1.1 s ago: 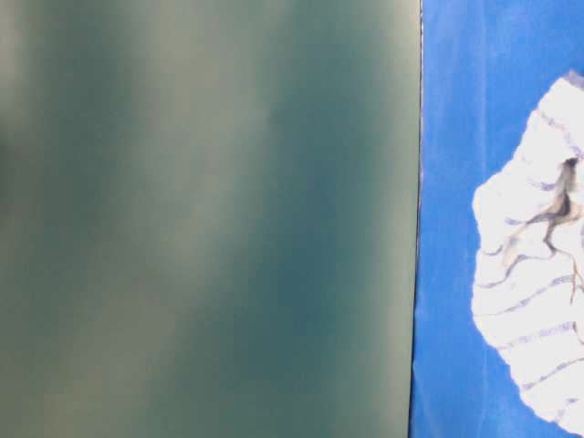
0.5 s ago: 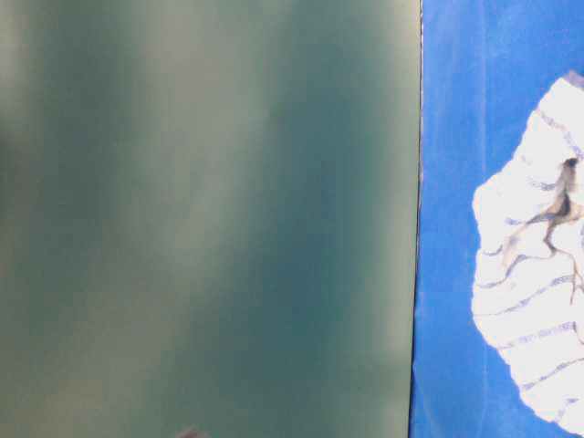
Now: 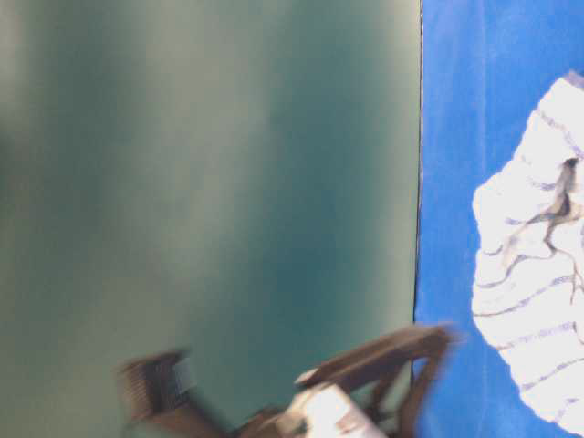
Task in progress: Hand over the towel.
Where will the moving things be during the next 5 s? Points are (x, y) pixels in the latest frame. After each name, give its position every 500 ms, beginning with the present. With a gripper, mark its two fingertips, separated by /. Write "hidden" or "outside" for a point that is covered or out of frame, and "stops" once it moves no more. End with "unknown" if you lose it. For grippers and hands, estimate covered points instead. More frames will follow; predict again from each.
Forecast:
white towel with blue stripes: (540, 260) (537, 260) (472, 276) (303, 342) (281, 373) (291, 368) (295, 383) (298, 405) (297, 337) (262, 203) (280, 171)
left gripper: (445, 330)/(458, 338) (495, 324)/(495, 330) (392, 327)/(388, 333) (137, 381)/(143, 386) (102, 408)/(110, 413) (122, 397)/(130, 403) (123, 401)/(131, 406) (114, 407)/(121, 413) (113, 404)/(120, 410) outside outside
right gripper: outside outside outside outside outside (140, 194)/(158, 186) (180, 392)/(191, 372) (216, 430)/(216, 413) (204, 337)/(205, 328) (155, 180)/(160, 173) (177, 153)/(182, 146)

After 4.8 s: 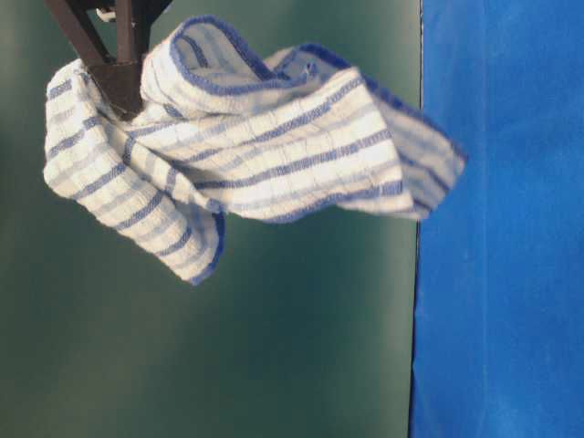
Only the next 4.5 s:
white towel with blue stripes: (233, 141) (341, 210) (482, 267) (513, 278) stops
right gripper: (128, 119)/(133, 112) (240, 197)/(244, 189) (449, 241)/(447, 234) (501, 243)/(497, 237) (361, 225)/(360, 224) (200, 190)/(205, 196) (119, 123)/(137, 131) (119, 106)/(138, 115) outside outside

